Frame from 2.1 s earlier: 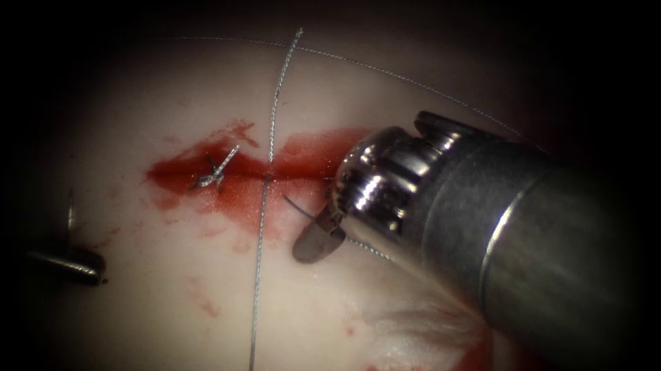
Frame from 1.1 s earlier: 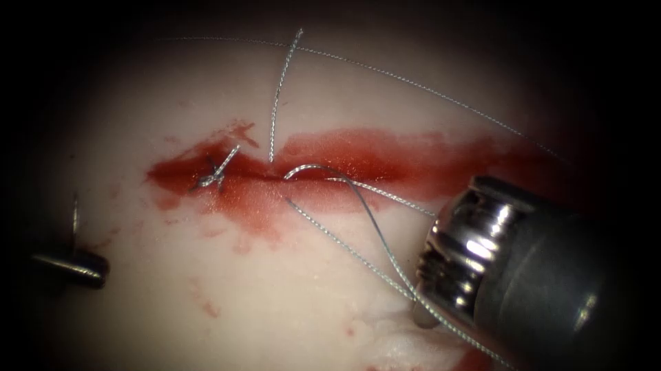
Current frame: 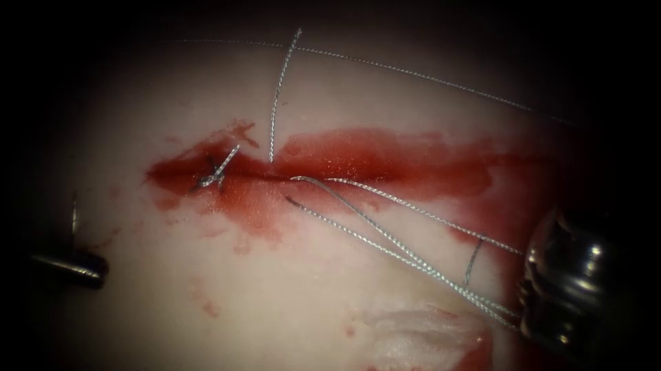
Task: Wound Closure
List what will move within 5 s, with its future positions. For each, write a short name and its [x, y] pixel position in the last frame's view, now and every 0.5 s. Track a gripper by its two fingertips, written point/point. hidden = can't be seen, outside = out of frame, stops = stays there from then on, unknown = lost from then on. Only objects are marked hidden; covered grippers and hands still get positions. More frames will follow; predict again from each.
braided suture thread: [377, 190] [373, 188] [369, 186] [365, 185] [362, 183] [364, 184] [375, 177] [391, 163] [398, 153] [385, 145] [354, 149]
right gripper: [527, 336]/[529, 322] [443, 294]/[454, 258] [359, 251]/[379, 195] [306, 233]/[325, 181] [309, 251]/[318, 229] [355, 273]/[361, 255] [441, 279]/[446, 257] [493, 264]/[496, 241] outside outside [385, 298]/[394, 254]

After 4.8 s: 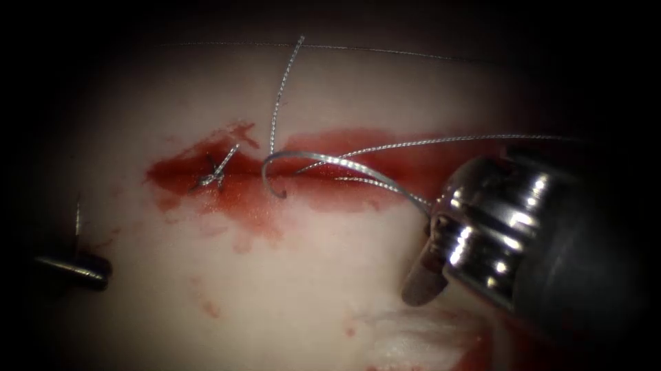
braided suture thread: [367, 149] [336, 149] [398, 175] [398, 175] [398, 175] [398, 175] [395, 163] [408, 165] [408, 146] [405, 142] [388, 138]
right gripper: [409, 302]/[414, 277] [350, 292]/[365, 220] outside outside [341, 176]/[317, 125] [310, 224]/[277, 170] [325, 224]/[309, 192] [476, 146]/[471, 135] outside outside outside

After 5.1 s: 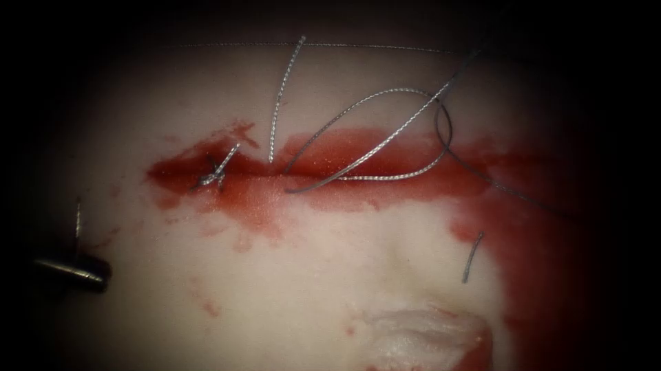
braided suture thread: [384, 137] [382, 138] [379, 138] [377, 139] [371, 134] [372, 135] [385, 145] [392, 149] [390, 152] [386, 157] [382, 161]
right gripper: outside outside outside [342, 205]/[313, 165] [384, 152]/[370, 128] [409, 120]/[405, 106] outside outside outside outside [512, 137]/[502, 91]

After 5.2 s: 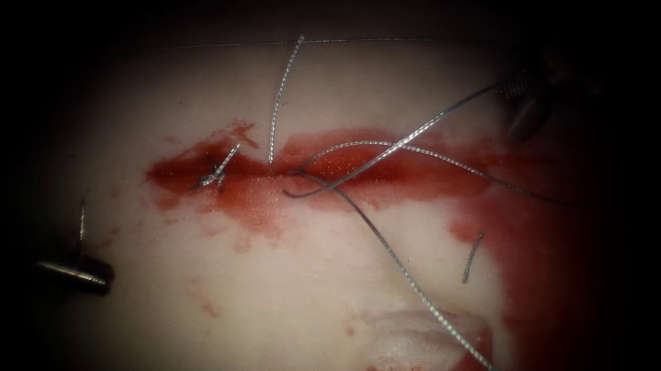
braided suture thread: [380, 163] [380, 163] [379, 164] [375, 171] [368, 185] [372, 183] [372, 181] [372, 181] [372, 181] [372, 181] [374, 176]
left gripper: [113, 273]/[108, 288] [113, 273]/[108, 288] [113, 273]/[108, 288] [113, 273]/[108, 288] [113, 273]/[108, 288] [113, 273]/[108, 288] [113, 273]/[108, 288] [113, 273]/[108, 288] [113, 273]/[108, 288] [113, 273]/[108, 288] [111, 264]/[103, 303]
right gripper: [512, 137]/[502, 91] outside outside [340, 149]/[344, 132] [367, 239]/[375, 210] [368, 199]/[368, 171] [345, 170]/[341, 105] [340, 167]/[344, 103] [335, 163]/[348, 100] [330, 160]/[351, 98] [338, 183]/[346, 146]

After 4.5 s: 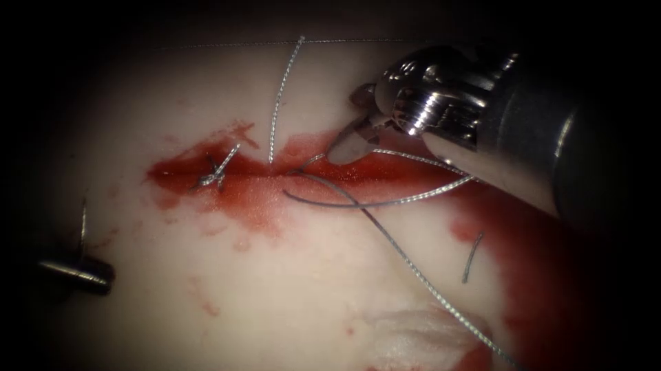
braided suture thread: [372, 181] [374, 176] [377, 170] [393, 118] [393, 134] [388, 151] [385, 157] [382, 160] [373, 161] [356, 165] [356, 165]
curved suture needle: [82, 245] [68, 248] [55, 250] [80, 235] [104, 211] [243, 155] [212, 134] [139, 122] hidden [159, 307] [159, 307]
left gripper: [113, 273]/[108, 288] [111, 264]/[103, 303] [108, 255]/[97, 318] [95, 180]/[72, 312] [116, 131]/[109, 273] [275, 120]/[287, 212] [245, 131]/[252, 186] [168, 148]/[163, 168] [83, 150]/[83, 159] outside [259, 136]/[225, 264]
right gripper: [330, 160]/[351, 98] [338, 183]/[346, 146] [345, 207]/[342, 195] outside outside outside outside outside outside outside outside

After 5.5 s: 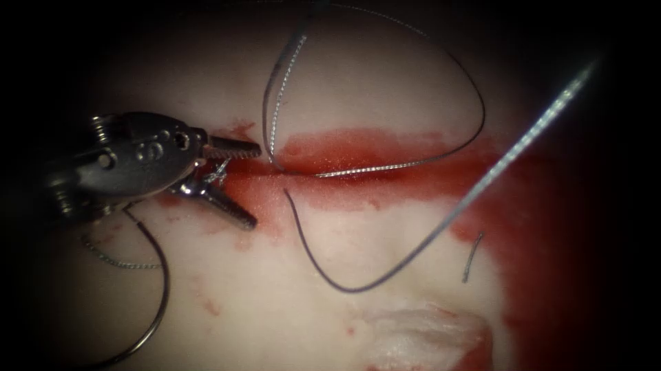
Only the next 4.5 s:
braided suture thread: [356, 165] [356, 165] [356, 165] [356, 165] [340, 164] [307, 165] [292, 169] [286, 170] [280, 169] [277, 168]
left gripper: [260, 150]/[254, 225] [251, 171]/[252, 224] [263, 143]/[272, 229] [283, 150]/[286, 190] [239, 102]/[241, 113] [156, 23]/[160, 33] outside outside outside outside
right gripper: outside outside outside outside outside outside [474, 112]/[447, 68] [364, 185]/[361, 143] [314, 194]/[317, 135] [284, 200]/[290, 130]

